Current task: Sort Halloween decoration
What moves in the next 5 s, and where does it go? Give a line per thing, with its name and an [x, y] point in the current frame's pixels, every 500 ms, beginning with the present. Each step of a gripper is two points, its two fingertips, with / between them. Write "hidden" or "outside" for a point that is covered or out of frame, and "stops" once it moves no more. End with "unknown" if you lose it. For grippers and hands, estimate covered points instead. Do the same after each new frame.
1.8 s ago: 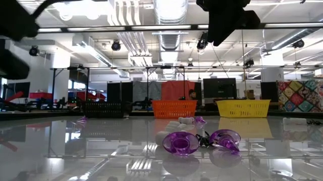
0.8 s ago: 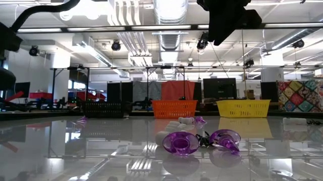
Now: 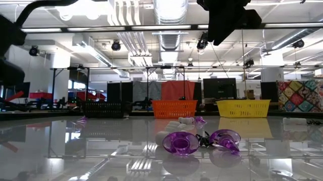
black plastic spider: hidden hidden [61, 75] [78, 78] [98, 83] [105, 93] hidden hidden hidden hidden hidden
robot's left gripper: outside outside [41, 80]/[41, 80] [87, 77]/[87, 77] [98, 85]/[98, 85] [104, 98]/[104, 98] [110, 96]/[110, 96] [100, 91]/[101, 90] [94, 71]/[94, 70] [93, 62]/[93, 61] [93, 62]/[93, 61]
robot's right gripper: [211, 42]/[215, 45] [210, 42]/[214, 45] [209, 43]/[213, 45] [203, 50]/[207, 52] [207, 60]/[210, 61] [216, 66]/[219, 65] [216, 66]/[219, 66] [216, 66]/[218, 66] [213, 62]/[217, 63] [255, 52]/[262, 53] outside

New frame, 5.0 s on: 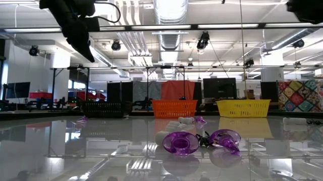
translucent purple toy: hidden hidden hidden hidden hidden [287, 59] [251, 55] [242, 69] [241, 88] hidden hidden
robot's right gripper: outside outside outside outside outside [308, 60]/[308, 60] [245, 52]/[245, 52] [243, 69]/[243, 69] [241, 92]/[241, 92] [239, 98]/[240, 98] [236, 97]/[240, 97]

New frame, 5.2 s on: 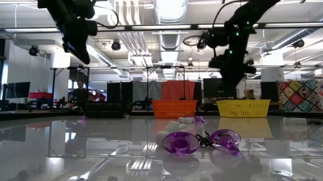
white plastic bone: [186, 120] [186, 120] [186, 120] [186, 120] [185, 120] [185, 119] [180, 96] [181, 84] [185, 93] hidden hidden
robot's left gripper: [88, 64]/[88, 62] [90, 59]/[90, 56] [86, 52]/[84, 48] [85, 51]/[83, 47] [83, 51]/[81, 47] [83, 51]/[81, 47] [83, 51]/[81, 47] [87, 54]/[86, 50] [91, 56]/[91, 53] [92, 62]/[93, 59] [89, 60]/[89, 56]
robot's right gripper: [226, 91]/[230, 91] [221, 83]/[226, 84] [204, 78]/[211, 81] [183, 100]/[191, 103] [185, 121]/[193, 121] [184, 125]/[188, 125] [179, 100]/[179, 100] [179, 86]/[180, 86] [184, 94]/[185, 94] [184, 100]/[186, 100] [194, 96]/[199, 96]

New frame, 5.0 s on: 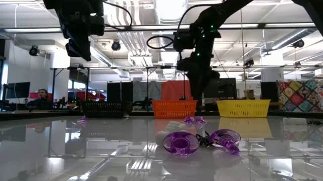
translucent purple toy: [225, 140] [225, 140] [225, 140] [225, 140] [225, 140] [225, 140] [225, 140] [226, 141] [209, 138] [229, 105] [242, 87]
black plastic spider: [204, 140] [204, 140] [204, 140] [204, 140] [204, 140] [204, 140] [204, 140] [204, 140] [188, 137] stops
white plastic bone: [170, 133] [170, 133] [170, 133] [170, 133] [170, 133] [170, 133] [170, 133] [170, 133] [157, 136] stops
robot's left gripper: [89, 60]/[89, 56] [79, 53]/[77, 49] [75, 51]/[72, 46] [71, 48]/[67, 43] [61, 44]/[57, 38] [59, 44]/[54, 37] [61, 44]/[56, 38] [63, 43]/[59, 37] [64, 43]/[59, 37] [65, 44]/[61, 39] [75, 50]/[72, 46]
robot's right gripper: [194, 96]/[199, 96] [200, 84]/[206, 85] [205, 73]/[214, 76] [212, 69]/[226, 76] [200, 51]/[218, 66] [206, 98]/[225, 112] [227, 143]/[243, 150] [218, 145]/[229, 149] [215, 140]/[216, 140] [225, 104]/[225, 104] [252, 82]/[252, 82]

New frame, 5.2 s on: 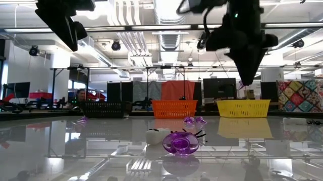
translucent purple toy: [245, 83] [252, 84] [252, 90] hidden hidden hidden hidden hidden hidden hidden hidden
robot's left gripper: [75, 50]/[71, 46] [82, 55]/[80, 53] [92, 62]/[91, 62] [98, 69]/[98, 70] [99, 76]/[98, 77] [105, 84]/[104, 84] [112, 77]/[112, 72] [112, 63]/[113, 54] [109, 86]/[111, 77] [128, 97]/[133, 91] [148, 115]/[158, 110]
robot's right gripper: [249, 85]/[249, 85] [256, 85]/[256, 85] [253, 92]/[253, 92] [249, 96]/[249, 96] [245, 96]/[250, 95] [235, 82]/[240, 82] [231, 77]/[237, 77] [226, 72]/[233, 73] [226, 69]/[234, 71] stops

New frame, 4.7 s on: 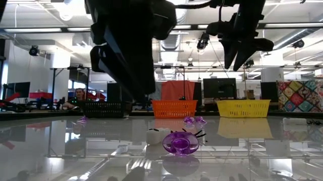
white plastic bone: [158, 136] [158, 136] [157, 136] [153, 132] [136, 114] [135, 99] [146, 87] [154, 77] hidden hidden hidden
robot's left gripper: [141, 100]/[149, 94] [144, 129]/[156, 125] [143, 145]/[150, 145] [134, 134]/[134, 135] [118, 121]/[118, 121] [131, 90]/[131, 90] [144, 85]/[144, 85] [156, 83]/[156, 83] [161, 87]/[161, 86] [148, 86]/[148, 85] [135, 53]/[133, 49]
robot's right gripper: [228, 69]/[234, 71] [230, 69]/[236, 71] [230, 70]/[236, 71] [230, 70]/[236, 71] [241, 79]/[248, 80] [253, 90]/[261, 90] [251, 89]/[259, 89] [249, 89]/[256, 88] [249, 89]/[256, 89] [252, 91]/[259, 91] [271, 89]/[280, 90]

